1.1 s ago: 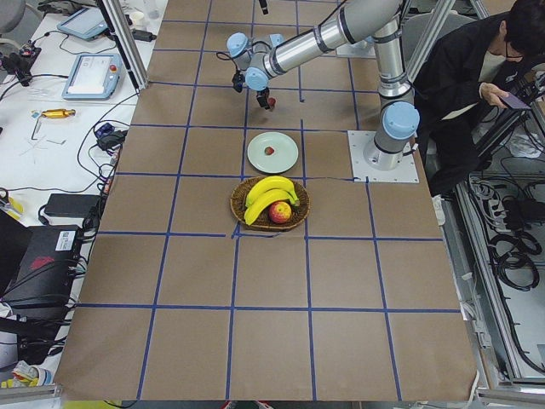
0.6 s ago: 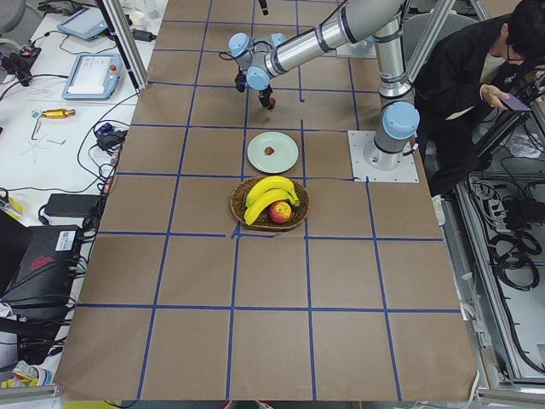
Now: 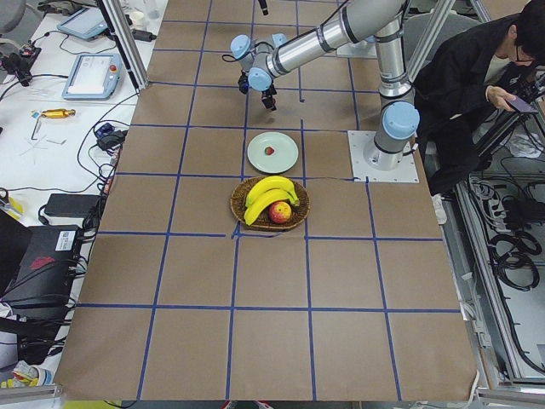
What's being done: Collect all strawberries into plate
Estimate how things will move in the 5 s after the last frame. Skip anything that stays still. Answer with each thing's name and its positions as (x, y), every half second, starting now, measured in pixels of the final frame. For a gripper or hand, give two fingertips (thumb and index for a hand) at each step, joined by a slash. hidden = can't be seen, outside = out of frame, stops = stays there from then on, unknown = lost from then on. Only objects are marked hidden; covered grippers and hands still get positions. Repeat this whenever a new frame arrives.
red strawberry: (271, 102) (271, 102) (271, 102) (268, 100) (264, 102) (267, 120) (275, 139) (280, 155) (272, 163) stops
hand on the left: (516, 98)/(514, 111) (524, 106)/(521, 118) (531, 113)/(528, 125) (531, 115)/(528, 127) (531, 120)/(526, 132) (524, 114)/(519, 127) (514, 110)/(509, 122) (505, 106)/(500, 119) (498, 96)/(494, 110) (489, 89)/(485, 103) (478, 83)/(476, 96)
robot's left gripper: (276, 110)/(276, 96) (275, 111)/(276, 97) (275, 111)/(276, 99) (273, 108)/(274, 101) (268, 109)/(269, 102) (270, 131)/(272, 125) (277, 141)/(279, 134) (266, 136)/(270, 121) (257, 117)/(257, 101) (260, 102)/(257, 86) (265, 97)/(261, 82)

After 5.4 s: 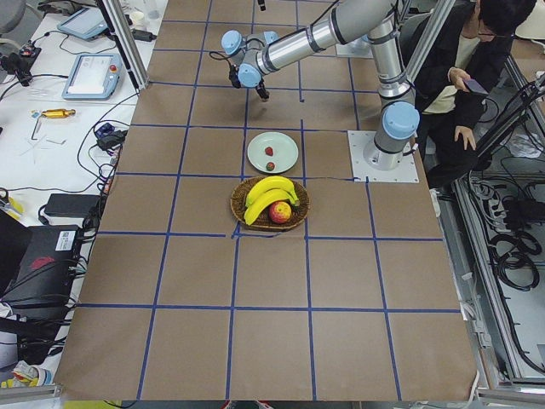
red strawberry: (265, 95) (263, 94) (261, 93) (260, 98) (264, 117) (265, 133) (261, 139) (259, 142) stops
hand on the left: (470, 78)/(468, 91) (472, 81)/(470, 94) (473, 84)/(471, 97) (475, 81)/(473, 94) (477, 59)/(479, 68) (478, 45)/(485, 50) (479, 45)/(489, 51) (480, 51)/(491, 57) (479, 63)/(488, 73) (478, 76)/(484, 89) (477, 84)/(482, 100)
hand on the right: (456, 141)/(466, 150) (458, 136)/(463, 145) (460, 132)/(460, 140) (464, 123)/(459, 131) (469, 100)/(465, 106) (475, 83)/(470, 89) (479, 82)/(473, 89) (481, 82)/(477, 89) (480, 82)/(479, 88) stops
robot's left gripper: (268, 98)/(263, 84) (269, 100)/(266, 89) (268, 97)/(267, 92) (263, 102)/(262, 97) (266, 128)/(267, 123) (274, 140)/(275, 135) (266, 142)/(269, 127) (245, 126)/(248, 111) (233, 95)/(235, 80) (241, 72)/(243, 56) (249, 69)/(252, 53)
robot's right gripper: (264, 12)/outside (265, 12)/(263, 0) (264, 12)/(263, 0) (264, 12)/(262, 0) (264, 12)/(262, 0) (264, 12)/(263, 0) (263, 11)/outside (262, 8)/outside outside stops

